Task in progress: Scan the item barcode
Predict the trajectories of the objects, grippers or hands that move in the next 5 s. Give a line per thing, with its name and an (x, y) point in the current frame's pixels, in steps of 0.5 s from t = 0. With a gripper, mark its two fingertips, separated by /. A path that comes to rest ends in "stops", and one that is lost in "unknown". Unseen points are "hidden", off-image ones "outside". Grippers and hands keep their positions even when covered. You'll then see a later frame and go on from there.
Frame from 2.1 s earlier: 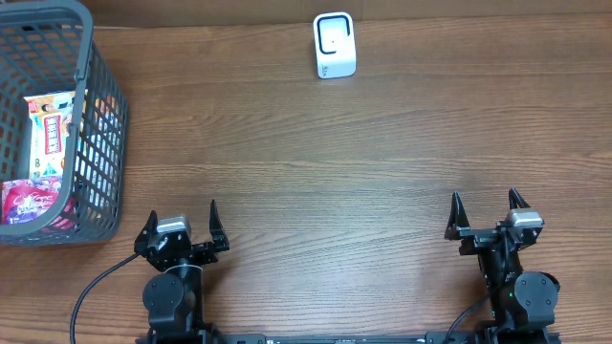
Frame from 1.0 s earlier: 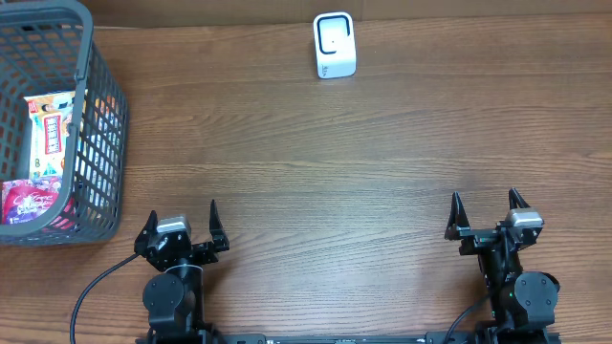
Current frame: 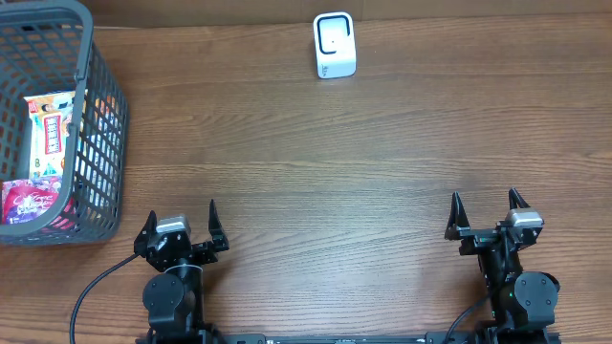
robot's left gripper: (157, 213)/(208, 203) (162, 202)/(214, 197) (176, 199)/(227, 200) (151, 168)/(206, 160) (115, 118)/(174, 104) outside/(17, 88) outside/(19, 123) (14, 182)/(48, 142) (41, 204)/(74, 171) (54, 197)/(59, 193) (44, 192)/(44, 192)

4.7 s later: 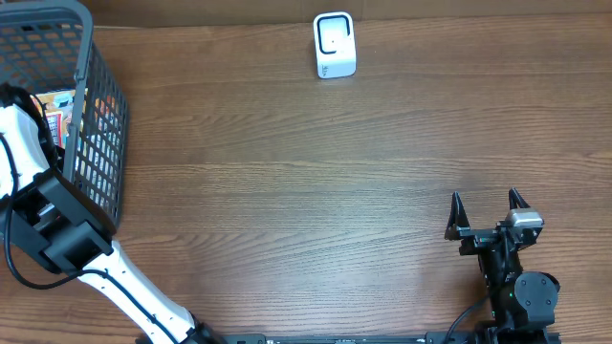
purple and pink liner pack: hidden hidden hidden (201, 31) (266, 45) (374, 69) (360, 110) (315, 156) (298, 180) (299, 188) (299, 196)
robot's left gripper: (55, 197)/(56, 196) (21, 164)/(22, 164) (29, 66)/(29, 66) (142, 23)/(142, 23) (253, 23)/(253, 24) (362, 60)/(362, 60) (369, 152)/(369, 151) (283, 170)/(283, 170) (286, 179)/(283, 165) (270, 101)/(270, 95) (173, 31)/(224, 18)

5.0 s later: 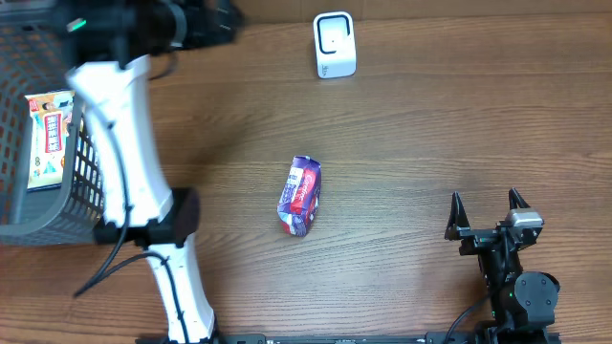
yellow packet with blue edges: (55, 140) (55, 140) (55, 140) (55, 140) (55, 139) (55, 138) (55, 138) (54, 61) (176, 69) (237, 128) (267, 181)
robot's left gripper: (173, 31)/(224, 18) outside/(18, 60) outside/(45, 105) (20, 139)/(68, 120) (42, 139)/(88, 127) (68, 143)/(73, 142) (60, 139)/(60, 139) (41, 40)/(42, 40) (196, 74)/(196, 74) (243, 150)/(244, 150) (260, 185)/(279, 188)

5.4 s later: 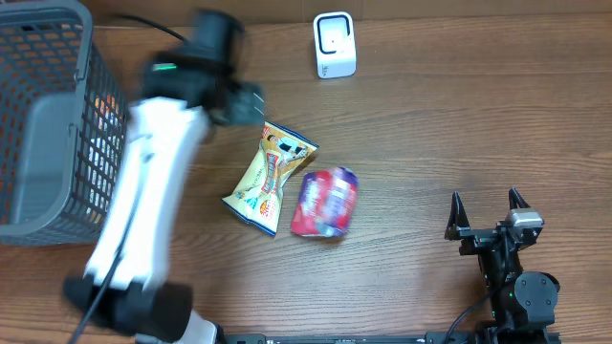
purple and pink liner pack: (325, 203) (338, 208) (349, 212) stops
white tube with gold cap: (98, 172) (98, 172) (98, 172) (98, 172) (98, 172) (98, 172) (98, 172) (95, 172) (73, 137) (48, 84) (87, 58)
robot's left gripper: (186, 108)/(242, 103) outside/(28, 76) outside/(4, 97) (33, 151)/(78, 135) (79, 175)/(114, 167) (83, 174)/(111, 168) (90, 179)/(114, 174) (98, 175)/(101, 175) (60, 134)/(61, 133) (54, 73)/(54, 73) (76, 40)/(76, 40)

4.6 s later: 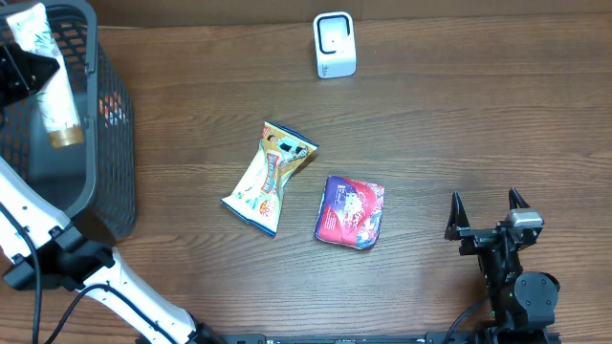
white tube with gold cap: (48, 76) (97, 54) (233, 94) (343, 133) (350, 158) stops
grey plastic basket: (64, 125) (64, 125) (64, 125) (64, 125) (64, 125) (64, 125) (64, 125) (64, 125) (62, 114) stops
robot's left gripper: (51, 66)/(51, 66) (100, 32)/(100, 32) (268, 49)/(269, 49) (348, 134)/(351, 136) (328, 160)/(343, 166) (188, 31)/(248, 38) outside/(27, 58) (36, 108)/(76, 81) (71, 112)/(108, 89) (80, 117)/(115, 95) (78, 125)/(115, 103)

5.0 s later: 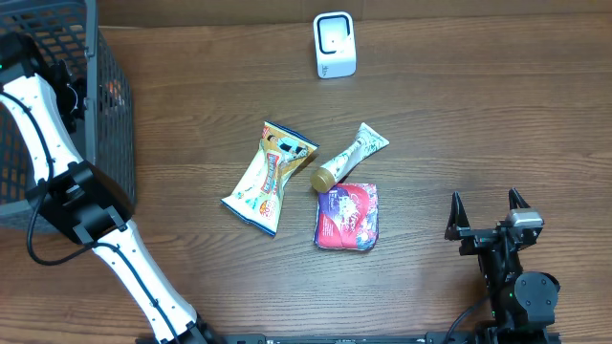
robot's left gripper: (78, 125)/(115, 103) outside outside outside outside outside/(5, 68) (37, 113)/(75, 85) (72, 113)/(108, 90) (76, 115)/(111, 94) (87, 120)/(116, 102) (102, 111)/(103, 110)

